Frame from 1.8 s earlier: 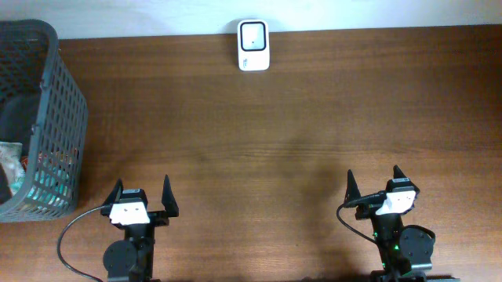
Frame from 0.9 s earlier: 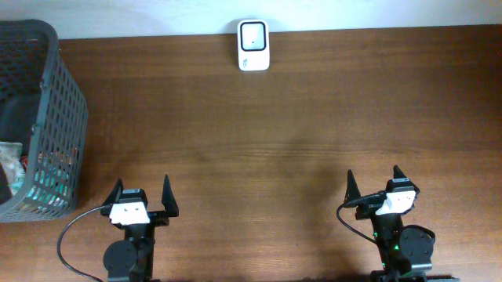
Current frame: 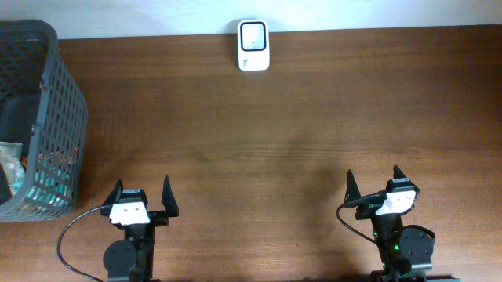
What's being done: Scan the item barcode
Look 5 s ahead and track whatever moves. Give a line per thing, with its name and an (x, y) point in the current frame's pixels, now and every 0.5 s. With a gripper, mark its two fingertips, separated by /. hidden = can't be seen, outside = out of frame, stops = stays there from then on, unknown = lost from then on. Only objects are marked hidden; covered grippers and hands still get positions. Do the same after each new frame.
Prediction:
left gripper: (120, 179)/(166, 175) (120, 179)/(166, 175) (120, 171)/(171, 174) (115, 167)/(172, 176) (99, 143)/(167, 158) (109, 96)/(176, 116) (116, 70)/(184, 89) (113, 57)/(182, 72) (97, 50)/(163, 63) (60, 41)/(122, 49) (24, 33)/(82, 34)

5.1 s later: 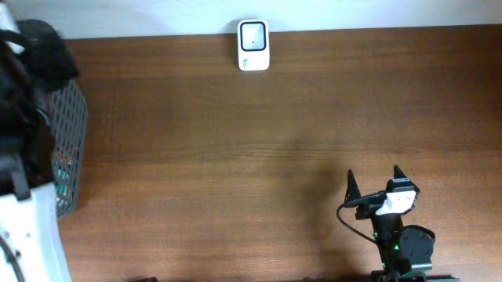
white tube with gold cap: hidden (11, 166) (11, 166) hidden hidden hidden hidden (4, 149) (2, 131) (54, 113) (143, 102)
teal pouch: (42, 180) (42, 180) (42, 180) (42, 180) (42, 180) (42, 180) (46, 181) (51, 171) (56, 163) stops
red snack wrapper: (49, 158) (49, 158) (49, 158) (49, 158) (49, 158) (49, 158) (48, 160) (27, 141) (24, 124) (30, 121) (30, 121)
left gripper: (0, 33)/(49, 28) outside (2, 133)/(20, 141) (8, 144)/(28, 150) (11, 152)/(31, 157) (10, 158)/(28, 162) (6, 162)/(22, 166) outside outside outside outside

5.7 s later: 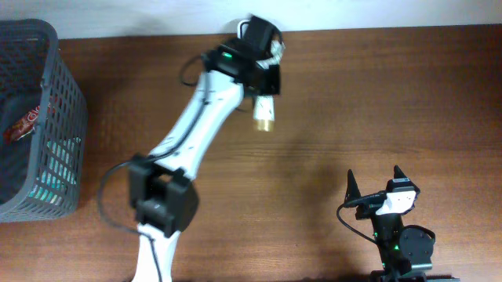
white tube with gold cap: (268, 86) (272, 101) (275, 117) stops
left gripper: (258, 80)/(279, 81) (241, 54)/(264, 57) (223, 29)/(248, 32) outside outside (4, 150)/(11, 169) (35, 151)/(36, 173) (42, 153)/(42, 169) (41, 154)/(41, 164) outside outside

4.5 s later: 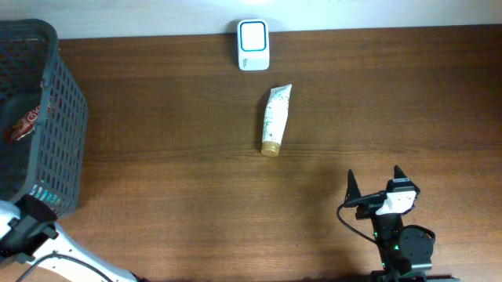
white tube with gold cap: (276, 120) (276, 120) (276, 120) (281, 120) (290, 121) (298, 121) stops
teal pouch: hidden hidden (213, 69) (227, 83) (252, 110) (275, 133) stops
left gripper: outside outside (212, 52)/(210, 66) (225, 68)/(226, 79) (250, 97)/(255, 105) (271, 123)/(281, 127) (268, 120)/(281, 124) (253, 104)/(267, 112) (176, 17)/(177, 49) outside (0, 81)/(16, 85)

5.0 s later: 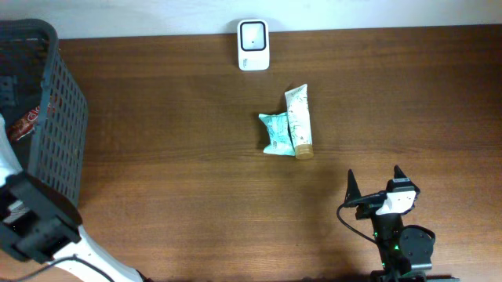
red snack wrapper: (30, 121) (30, 121) (37, 123) (53, 126) (45, 116) (27, 101) (9, 85) hidden hidden (258, 116) (254, 120)
left gripper: (0, 81)/(16, 85) (15, 105)/(36, 110) (23, 115)/(40, 123) (37, 125)/(45, 134) (31, 116)/(37, 124) (17, 100)/(23, 106) (4, 84)/(10, 89) outside outside (254, 113)/(265, 116) (218, 77)/(232, 86)

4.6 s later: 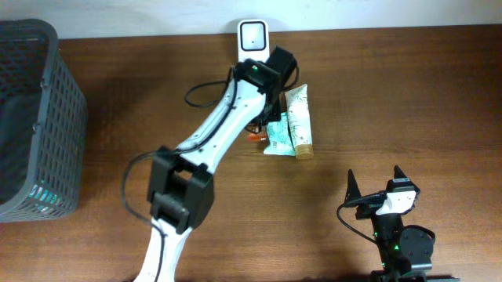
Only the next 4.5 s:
red snack wrapper: (258, 116) (252, 122) (246, 128) stops
small teal tissue pack: (45, 197) (45, 197) (45, 197) hidden hidden hidden hidden hidden hidden (106, 34)
left gripper: (254, 113)/(265, 116) (205, 64)/(220, 75) (155, 16)/(175, 33) outside outside (19, 164)/(40, 168) (28, 184)/(49, 188) (30, 186)/(49, 191) outside (101, 23)/(105, 44)

